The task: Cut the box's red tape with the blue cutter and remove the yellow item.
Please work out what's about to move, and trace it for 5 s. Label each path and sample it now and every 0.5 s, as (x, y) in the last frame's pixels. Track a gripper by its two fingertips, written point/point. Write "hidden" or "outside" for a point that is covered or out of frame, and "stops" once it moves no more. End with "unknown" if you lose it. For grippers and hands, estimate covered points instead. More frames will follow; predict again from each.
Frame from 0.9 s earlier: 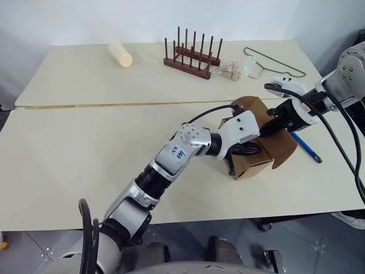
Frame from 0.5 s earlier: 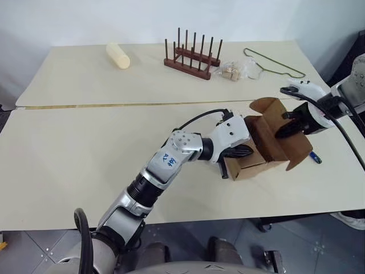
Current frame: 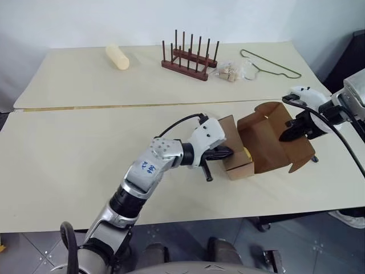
brown cardboard box: (264, 143) (250, 154) (246, 154) (242, 155) (239, 155) (239, 155) (243, 155) (246, 155) (237, 154) (230, 152) (234, 152)
yellow and white plush toy: (240, 156) (224, 168) (219, 169) (214, 170) (210, 171) (210, 171) (214, 171) (216, 171) (175, 137) (111, 139) (90, 149)
left gripper: (231, 150)/(234, 152) (205, 165)/(208, 168) (164, 168)/(171, 178) (124, 172)/(134, 188) (102, 178)/(111, 200) (210, 139)/(211, 166) (216, 150)/(213, 171) (220, 158)/(216, 172) (170, 131)/(174, 141) (100, 139)/(111, 142) (79, 148)/(94, 153)
right gripper: (279, 138)/(281, 141) (266, 149)/(267, 152) (263, 145)/(266, 160) (261, 142)/(264, 167) (262, 139)/(266, 175) (275, 143)/(274, 179) (274, 149)/(272, 185) (271, 154)/(268, 189) (255, 140)/(251, 173) (227, 132)/(225, 166) (218, 132)/(216, 163)

